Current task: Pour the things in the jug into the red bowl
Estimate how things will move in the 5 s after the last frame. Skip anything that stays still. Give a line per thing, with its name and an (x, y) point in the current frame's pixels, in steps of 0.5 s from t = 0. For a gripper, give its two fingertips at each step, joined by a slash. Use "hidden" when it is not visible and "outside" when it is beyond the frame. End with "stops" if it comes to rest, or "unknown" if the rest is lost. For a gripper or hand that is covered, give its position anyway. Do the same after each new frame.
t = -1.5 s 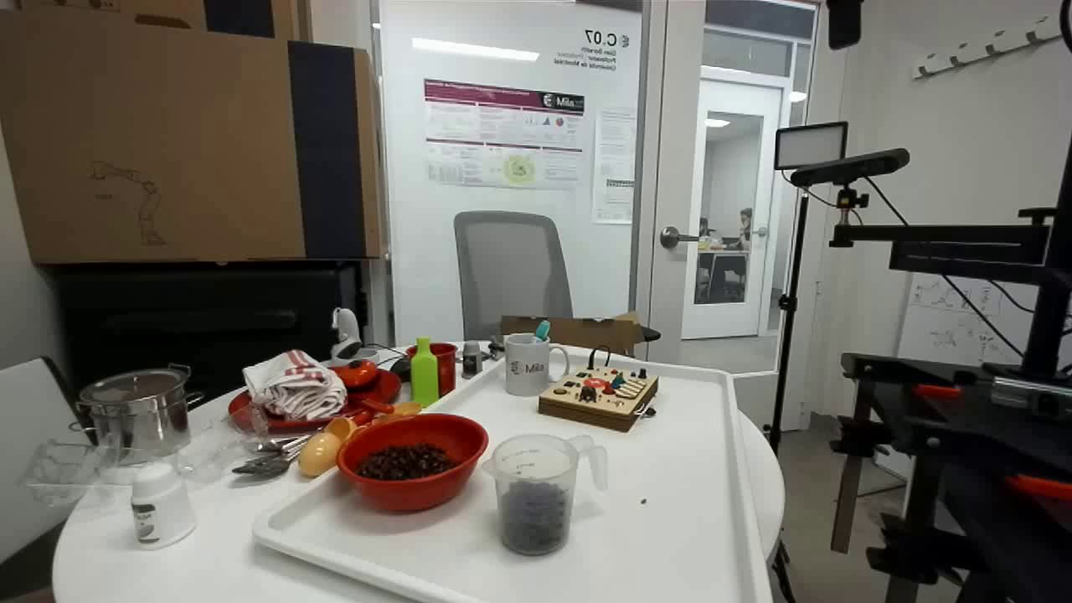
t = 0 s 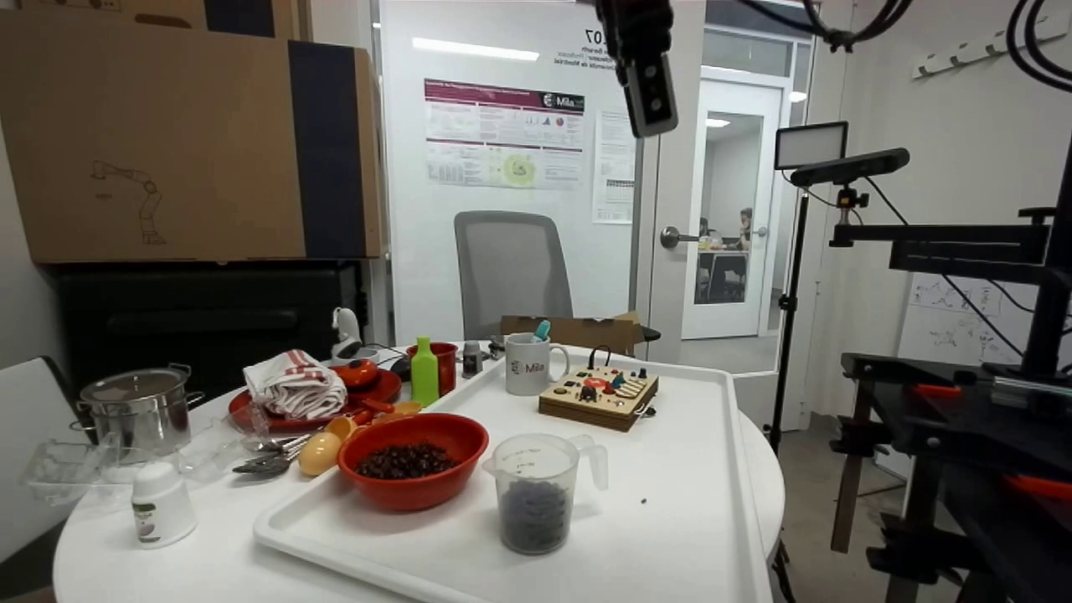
gripper: (649, 136)/(659, 135) (619, 161)/(618, 157) (581, 234)/(612, 235) (602, 281)/(649, 283) (606, 291)/(655, 293) (600, 339)/(647, 353) (599, 375)/(648, 398) (597, 374)/(647, 397) (584, 403)/(640, 426) (576, 426)/(632, 447) (573, 429)/(626, 448)

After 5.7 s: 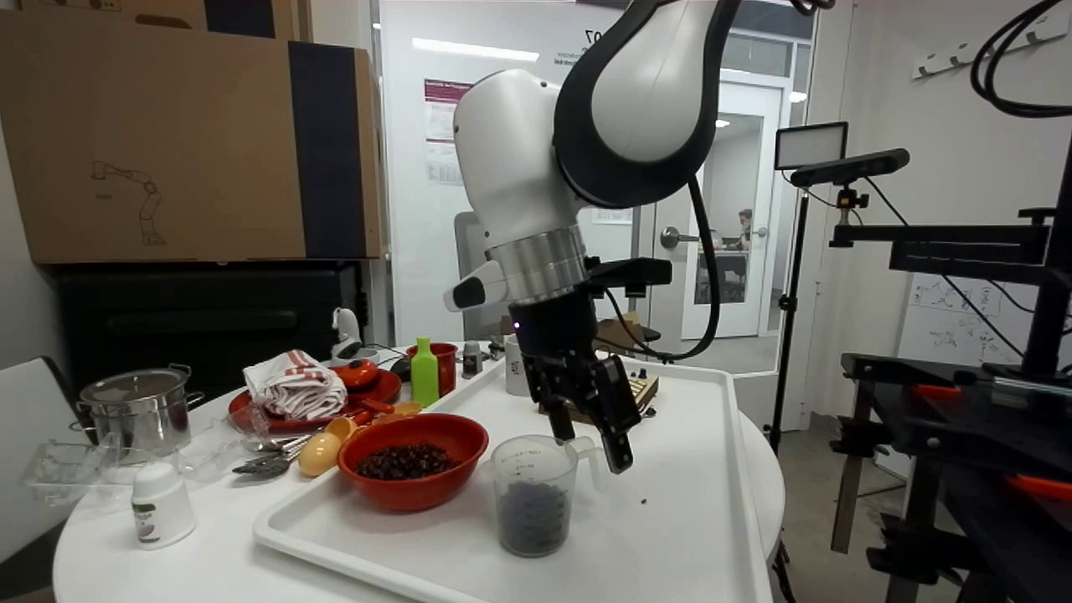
clear plastic measuring jug: (538, 492) (538, 492) (537, 492) (537, 486) (533, 437) (513, 364) (459, 376) (395, 386) (393, 373) (407, 345) (423, 318)
dark coffee beans: (534, 514) (534, 514) (533, 514) (532, 508) (529, 458) (510, 386) (457, 397) (395, 406) (395, 392) (410, 360) (425, 331)
gripper: (569, 444)/(621, 470) (564, 435)/(608, 464) (574, 448)/(595, 465) (578, 453)/(591, 463) (572, 398)/(586, 405) (548, 322)/(562, 328) (495, 344)/(509, 353) (439, 349)/(447, 361) (438, 348)/(446, 361) (456, 309)/(461, 324) (456, 289)/(466, 304)

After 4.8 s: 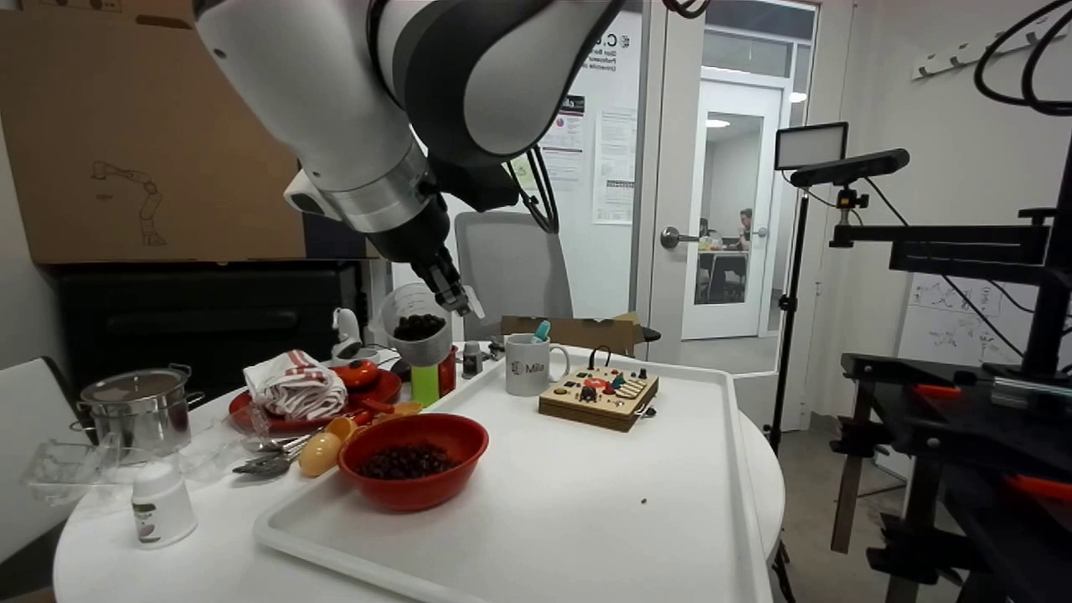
clear plastic measuring jug: (419, 323) (432, 316) (453, 327) (468, 329) (492, 318) (475, 314) (457, 312) hidden hidden hidden hidden
dark coffee beans: (422, 337) (433, 326) (456, 334) (470, 338) (494, 328) (478, 325) (462, 323) hidden hidden hidden hidden
gripper: (459, 296)/(466, 311) (462, 277)/(476, 290) (476, 288)/(493, 298) (487, 286)/(505, 295) (506, 279)/(524, 288) (487, 278)/(506, 287) (472, 263)/(492, 273) (467, 253)/(488, 265) (469, 249)/(489, 261) stops

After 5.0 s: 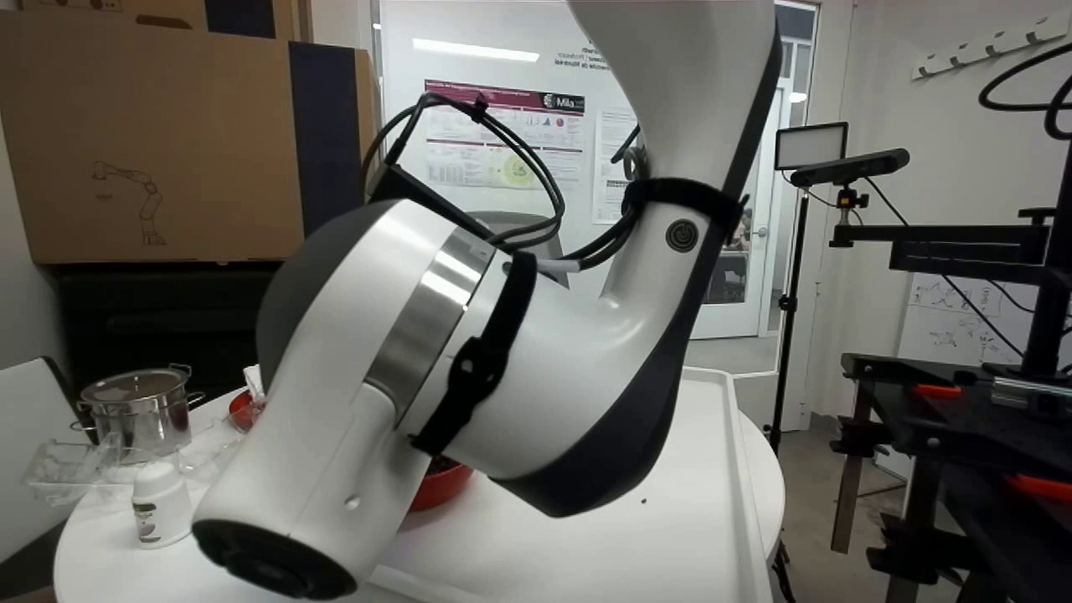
clear plastic measuring jug: hidden hidden (444, 265) (444, 256) (447, 250) (446, 244) (443, 251) (438, 273) hidden (405, 307) (441, 302)
gripper: (464, 242)/(484, 255) (458, 235)/(477, 249) (455, 230)/(474, 245) (455, 220)/(474, 236) (459, 215)/(477, 231) (458, 208)/(476, 225) (453, 218)/(472, 235) (445, 237)/(464, 252) (444, 271)/(463, 283) (436, 283)/(454, 294) (469, 262)/(482, 274)

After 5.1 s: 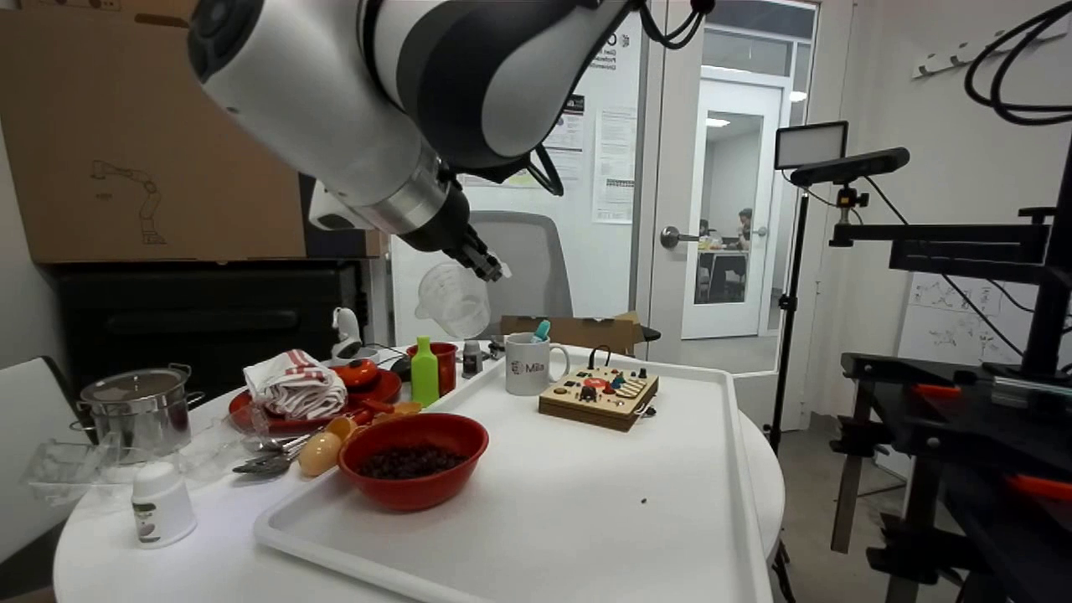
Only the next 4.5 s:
clear plastic measuring jug: (456, 300) (501, 327) (524, 357) (509, 377) (498, 392) (497, 400) (495, 408) stops
gripper: (486, 264)/(497, 276) (534, 301)/(541, 312) (562, 340)/(564, 352) (549, 368)/(548, 378) (541, 375)/(539, 384) (543, 374)/(539, 393) (546, 363)/(538, 392) (541, 358)/(533, 385) (544, 315)/(539, 350) unknown

